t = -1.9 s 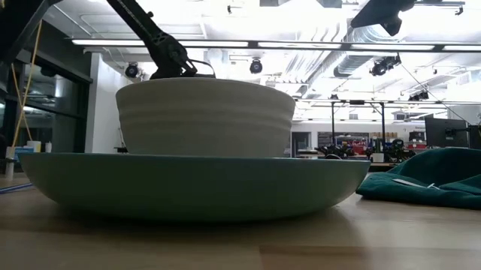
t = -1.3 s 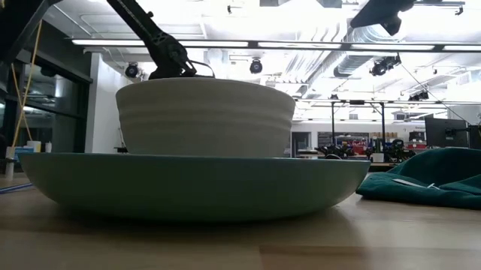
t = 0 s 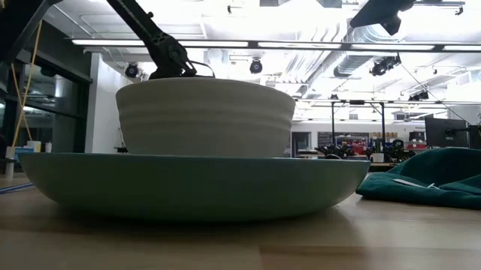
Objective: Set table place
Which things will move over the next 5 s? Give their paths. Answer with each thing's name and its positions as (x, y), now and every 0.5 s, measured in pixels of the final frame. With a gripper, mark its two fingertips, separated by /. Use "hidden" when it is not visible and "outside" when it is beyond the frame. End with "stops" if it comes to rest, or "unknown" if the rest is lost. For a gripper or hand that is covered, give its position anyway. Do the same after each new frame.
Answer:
spoon with gray handle: hidden hidden hidden hidden hidden hidden hidden hidden (187, 65) (185, 42) (183, 15)
robot's left gripper: (173, 160)/(179, 160) (174, 162)/(180, 162) (175, 163)/(178, 163) (175, 163)/(178, 162) (177, 160)/(181, 160) (182, 150)/(185, 150) (184, 131)/(188, 130) (190, 103)/(194, 101) (195, 66)/(199, 64) (186, 38)/(190, 33) (185, 8)/(189, 2)
robot's right gripper: (349, 26)/(349, 26) (349, 26)/(349, 26) (348, 26)/(348, 26) (348, 26)/(348, 26) (347, 24)/(347, 24) (347, 24)/(347, 24) (346, 22)/(346, 22) (346, 22)/(346, 22) (345, 20)/(345, 20) (343, 16)/(343, 16) (343, 16)/(343, 16)

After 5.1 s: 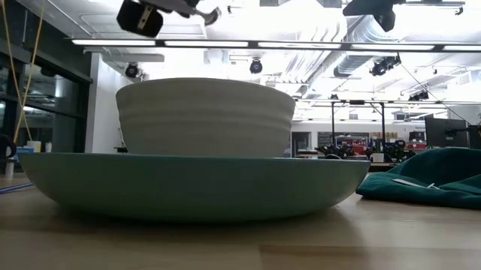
spoon with gray handle: (183, 9) (180, 11) (178, 11) (164, 17) (165, 22) (170, 28) (168, 38) (158, 59) (140, 73) (157, 75) (164, 70)
robot's left gripper: (188, 1)/outside (194, 1)/outside (192, 3)/outside (182, 11)/(185, 6) (194, 23)/(198, 18) (196, 26)/(200, 20) (195, 27)/(199, 20) (179, 51)/(183, 45) (168, 62)/(172, 55) (174, 71)/(178, 66) (182, 59)/(186, 54)

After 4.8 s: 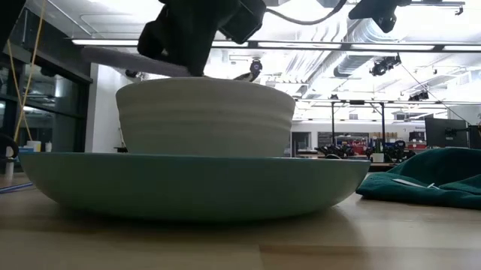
spoon with gray handle: (173, 70) (152, 70) (156, 72) (156, 73) (148, 77) (143, 80) (151, 78) (154, 82) (150, 98) (146, 110) (146, 110)
robot's left gripper: (189, 61)/(193, 55) (174, 60)/(178, 55) (177, 60)/(180, 56) (177, 63)/(179, 59) (168, 70)/(171, 66) (166, 70)/(169, 65) (172, 72)/(177, 66) (180, 73)/(184, 66) (183, 73)/(190, 62) (191, 77)/(200, 67) outside
robot's right gripper: (348, 18)/(348, 18) (348, 18)/(348, 18) (348, 18)/(348, 18) (348, 18)/(348, 18) (348, 18)/(348, 18) (348, 18)/(348, 18) (348, 18)/(348, 18) (348, 18)/(348, 18) (348, 18)/(348, 18) (348, 17)/(348, 17) outside

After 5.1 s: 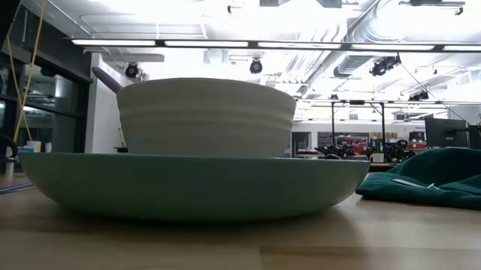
robot's left gripper: outside outside outside outside outside (139, 17)/(136, 6) (132, 46)/(128, 36) (117, 44)/(115, 40) (103, 35)/(103, 35) (99, 34)/(99, 34) (99, 34)/(99, 34)

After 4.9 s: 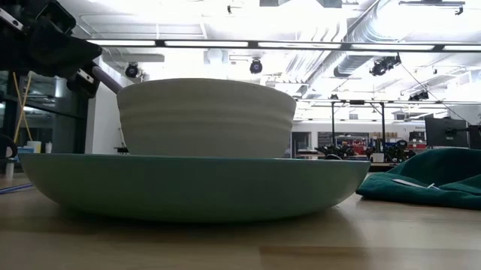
robot's right gripper: outside outside outside outside (379, 11)/(379, 11) (378, 13)/(378, 13) (376, 21)/(376, 21) (372, 38)/(372, 38) (369, 73)/(369, 73) stops

